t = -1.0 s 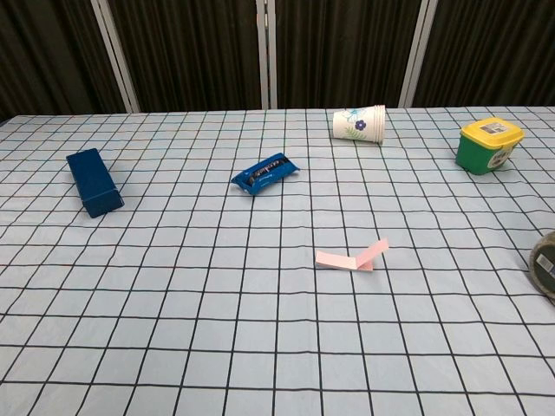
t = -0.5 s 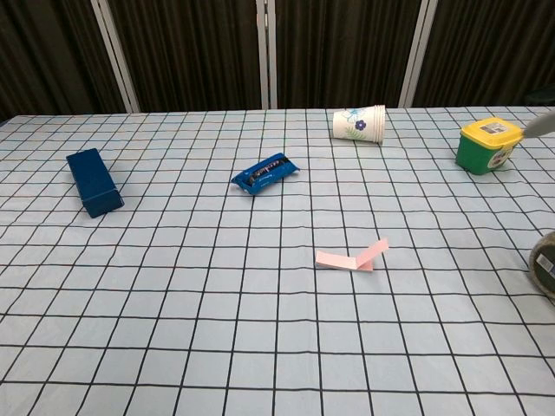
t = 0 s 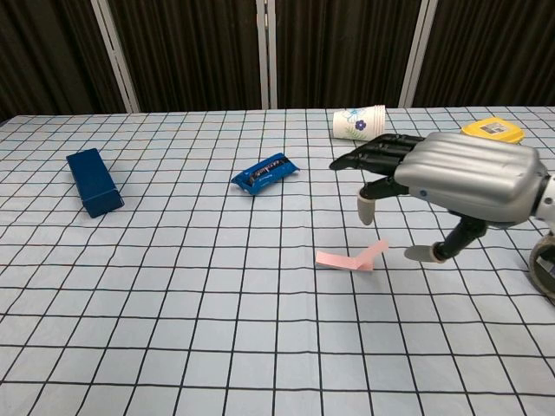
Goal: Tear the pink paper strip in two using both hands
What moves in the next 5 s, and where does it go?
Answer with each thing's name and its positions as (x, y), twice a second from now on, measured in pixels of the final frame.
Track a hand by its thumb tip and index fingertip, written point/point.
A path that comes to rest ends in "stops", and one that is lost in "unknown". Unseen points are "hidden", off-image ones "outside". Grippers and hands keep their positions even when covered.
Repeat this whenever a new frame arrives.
pink sticky note pad: (344, 262) (344, 262) (344, 262) (345, 262) (340, 261) (299, 238) (303, 202) (285, 182) (271, 184) (266, 191) (270, 193)
pink paper strip: (370, 253) (370, 253) (370, 252) (369, 253) (357, 247) (317, 205) (315, 159) (304, 142) (290, 144) (282, 148) (284, 149)
left robot hand: outside outside outside outside outside (0, 143)/(17, 75) (124, 199)/(140, 152) (206, 218)/(211, 180) (238, 215)/(240, 180) (251, 215)/(249, 182) (254, 211)/(242, 190)
right robot hand: (405, 253)/(367, 224) (385, 263)/(354, 245) (381, 256)/(360, 246) (379, 250)/(376, 249) (362, 239)/(359, 237) (323, 192)/(321, 191) (316, 149)/(314, 146) (307, 131)/(306, 128) (292, 133)/(292, 131) (284, 137)/(284, 134) (284, 140)/(284, 137)

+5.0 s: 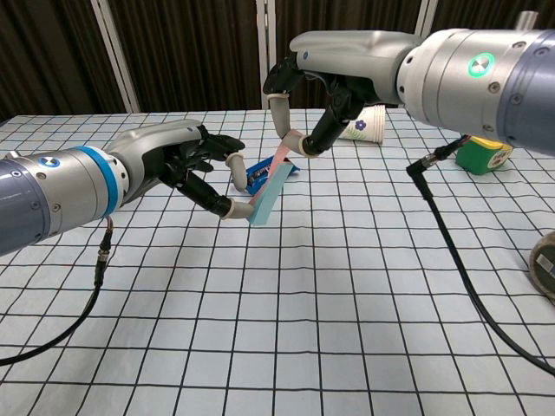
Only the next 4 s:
pink sticky note pad: (270, 193) (270, 192) (262, 196) (261, 194) (260, 185) (250, 183) (216, 190) (193, 201) (209, 222)
pink paper strip: (284, 149) (284, 149) (277, 152) (272, 151) (272, 149) (278, 147) (302, 139) (333, 160) (338, 234)
left robot hand: (254, 211)/(242, 190) (254, 214)/(241, 193) (258, 220)/(246, 199) (258, 217)/(242, 203) (251, 207)/(233, 201) (238, 203)/(219, 201) (206, 208)/(187, 206) (155, 198)/(141, 178) (101, 172)/(101, 105)
right robot hand: (284, 140)/(284, 137) (284, 140)/(284, 137) (276, 141)/(276, 139) (273, 141)/(273, 138) (274, 140)/(274, 138) (283, 137)/(282, 134) (311, 124)/(310, 122) (366, 120)/(352, 94) (439, 133)/(392, 43)

